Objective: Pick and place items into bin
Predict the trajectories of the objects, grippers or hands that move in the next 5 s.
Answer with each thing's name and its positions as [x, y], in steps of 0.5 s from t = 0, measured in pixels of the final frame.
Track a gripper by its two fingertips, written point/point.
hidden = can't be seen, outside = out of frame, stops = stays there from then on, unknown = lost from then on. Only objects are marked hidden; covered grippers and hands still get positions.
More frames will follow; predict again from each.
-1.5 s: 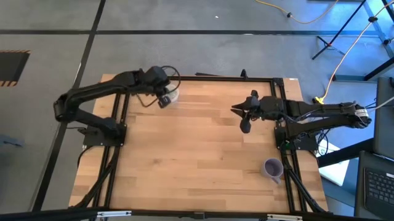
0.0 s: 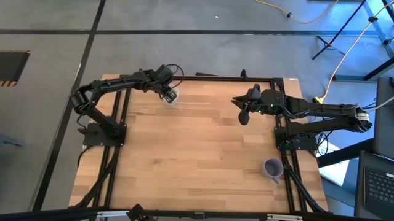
robot's left gripper: [168, 90]/[169, 91] [164, 81]/[166, 83] [152, 92]/[153, 94] [146, 95]/[147, 97] [150, 98]/[151, 100] stops
robot's right gripper: [231, 101]/[233, 98] [246, 104]/[247, 101] [254, 109]/[254, 106] [253, 111]/[254, 108] [251, 111]/[251, 109] [249, 113]/[249, 111] [248, 115]/[248, 113] stops

